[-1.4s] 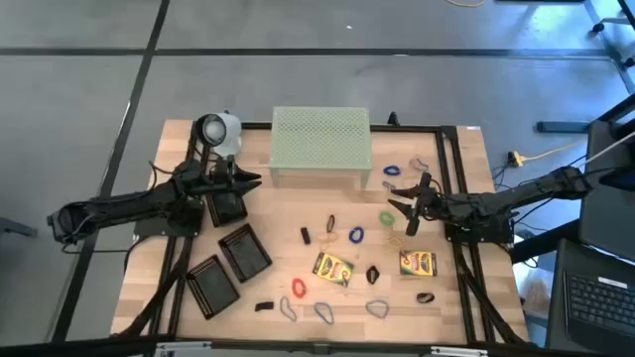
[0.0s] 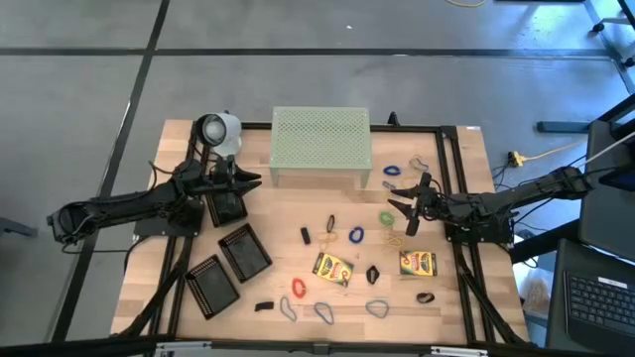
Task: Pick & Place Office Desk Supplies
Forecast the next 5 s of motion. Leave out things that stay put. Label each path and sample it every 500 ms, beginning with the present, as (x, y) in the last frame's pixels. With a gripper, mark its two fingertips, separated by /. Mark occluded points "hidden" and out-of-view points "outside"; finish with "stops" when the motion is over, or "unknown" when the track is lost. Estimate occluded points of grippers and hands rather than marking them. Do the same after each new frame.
robot's left gripper: (262, 177)/(262, 183) (262, 177)/(262, 183) (262, 177)/(262, 183) (262, 177)/(262, 183) (262, 177)/(262, 183) (262, 177)/(262, 183) (262, 177)/(262, 183) (262, 177)/(262, 183) (261, 175)/(262, 181) (255, 158)/(258, 162) (252, 153)/(255, 157)
robot's right gripper: (388, 200)/(391, 192) (388, 200)/(391, 192) (388, 200)/(391, 192) (388, 200)/(391, 192) (388, 200)/(391, 192) (388, 200)/(391, 192) (389, 197)/(391, 190) (389, 196)/(391, 189) (392, 185)/(395, 179) (389, 173)/(395, 165) (390, 170)/(399, 165)

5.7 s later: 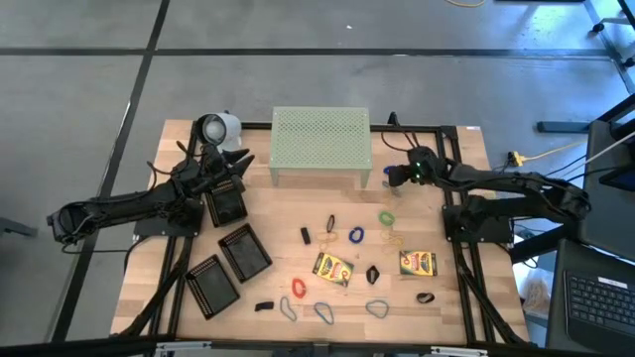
dark blue hair tie: (392, 171) hidden hidden hidden hidden (352, 157) (326, 181) (317, 196) stops
robot's left gripper: (250, 150)/(254, 156) (250, 150)/(254, 156) (247, 148)/(252, 153) (247, 148)/(252, 153) (251, 149)/(255, 156) (255, 176)/(255, 186) (265, 165)/(268, 180) (301, 173)/(303, 188) (321, 185)/(321, 199) (322, 189)/(321, 200) (321, 195)/(321, 196)
robot's right gripper: (393, 169)/(402, 167) (385, 174)/(394, 168) (384, 176)/(390, 172) (388, 174)/(389, 173) (388, 148)/(389, 147) (344, 161)/(345, 160) (321, 187)/(321, 186) (318, 204)/(318, 203) stops

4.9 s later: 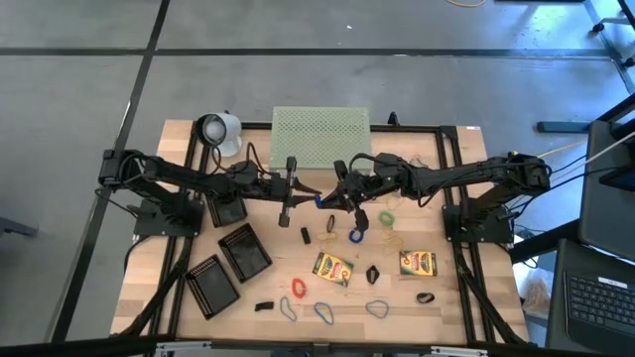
dark blue hair tie: (317, 201) (321, 193) (294, 183) (251, 188) hidden hidden hidden (227, 198) stops
robot's left gripper: (321, 195)/(321, 196) (322, 190)/(321, 191) (289, 177)/(290, 178) (233, 192)/(234, 192) (224, 196)/(228, 198) (234, 191)/(239, 195) (266, 177)/(269, 182) stops
robot's right gripper: (319, 207)/(318, 206) (324, 207)/(322, 196) (345, 190)/(347, 178) (353, 181)/(358, 170) (361, 180)/(366, 169) (387, 163)/(396, 156) (392, 183)/(401, 177) (391, 194)/(398, 188) stops

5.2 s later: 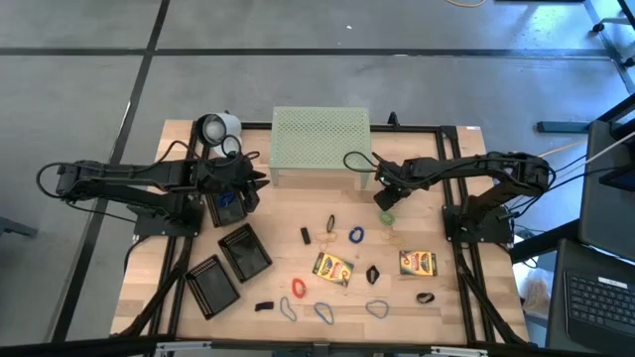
robot's left gripper: (267, 176)/(270, 181) (267, 176)/(270, 181) (267, 176)/(270, 181) (267, 176)/(270, 181) (267, 176)/(270, 181) (268, 172)/(271, 177) (296, 181)/(296, 189) (307, 186)/(306, 201) (311, 178)/(312, 195) stops
robot's right gripper: (392, 194)/(397, 190) (394, 193)/(397, 191) (400, 188)/(400, 187) (405, 198)/(405, 197) (421, 180)/(421, 180) (409, 154)/(409, 153) (347, 171)/(347, 170) (326, 180)/(326, 180) (316, 181)/(316, 180) (314, 180)/(314, 179) (312, 185)/(312, 185)

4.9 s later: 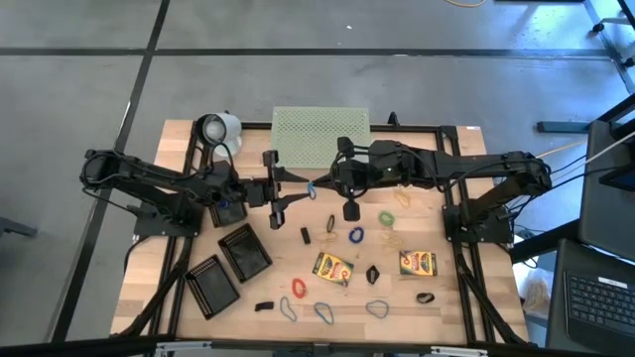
light blue rubber band: (312, 190) (310, 191) (309, 192) (307, 192) (305, 191) (301, 190) (296, 189) hidden hidden hidden hidden
robot's left gripper: (309, 182)/(310, 194) (311, 182)/(312, 199) (308, 178)/(310, 194) (308, 179)/(309, 191) (307, 183)/(309, 194) (309, 189)/(309, 191) (310, 185)/(310, 185) (302, 183)/(302, 183) (262, 227)/(262, 227) (253, 248)/(253, 248) (256, 241)/(257, 247)
robot's right gripper: (312, 185)/(312, 185) (312, 185)/(312, 185) (312, 185)/(312, 185) (312, 185)/(312, 184) (305, 187)/(305, 186) (303, 186)/(303, 185) (304, 189)/(304, 181) (338, 196)/(340, 178) (345, 193)/(347, 179) (345, 207)/(348, 194) (347, 218)/(350, 206)

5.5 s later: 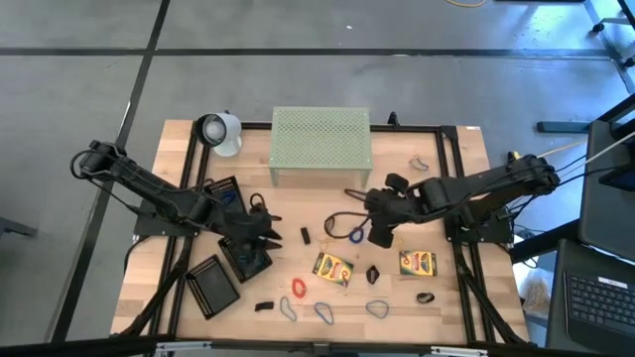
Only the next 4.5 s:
yellow rubber band: hidden hidden hidden hidden hidden hidden hidden (345, 201) (333, 203) (330, 202)
robot's left gripper: (283, 240)/(283, 247) (293, 234)/(292, 242) (293, 225)/(293, 233) (293, 223)/(293, 231) (293, 223)/(293, 231) (293, 221)/(293, 229) (292, 204)/(294, 212) (310, 204)/(311, 217) (325, 201)/(326, 216) (327, 194)/(328, 207)
robot's right gripper: (370, 218)/(374, 206) (395, 210)/(401, 202) (400, 209)/(408, 202) (399, 211)/(405, 205) (400, 209)/(402, 208) (393, 199)/(393, 199) (372, 183)/(372, 183) (347, 199)/(347, 199) (334, 201)/(334, 201) (333, 199)/(333, 199)

